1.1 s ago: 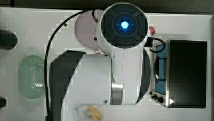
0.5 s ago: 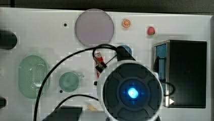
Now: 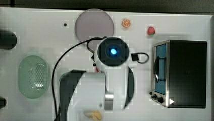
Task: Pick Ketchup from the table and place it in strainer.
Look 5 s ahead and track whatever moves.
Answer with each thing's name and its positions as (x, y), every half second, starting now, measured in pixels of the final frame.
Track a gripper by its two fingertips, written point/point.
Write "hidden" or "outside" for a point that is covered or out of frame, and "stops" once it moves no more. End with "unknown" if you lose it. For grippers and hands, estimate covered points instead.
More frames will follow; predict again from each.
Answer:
red ketchup bottle: (99, 66) (99, 66) (99, 66) (99, 66) (101, 66) (101, 63) (95, 57) (52, 63) (33, 77) (31, 78) (33, 78)
robot gripper: (100, 63)/(122, 60) (98, 65)/(115, 59) (97, 67)/(110, 59) (97, 68)/(109, 61) (97, 67)/(105, 63) (97, 65)/(105, 60) (90, 60)/(100, 54) (47, 66)/(57, 61) (29, 78)/(37, 74) (27, 80)/(36, 76) (26, 80)/(40, 73)

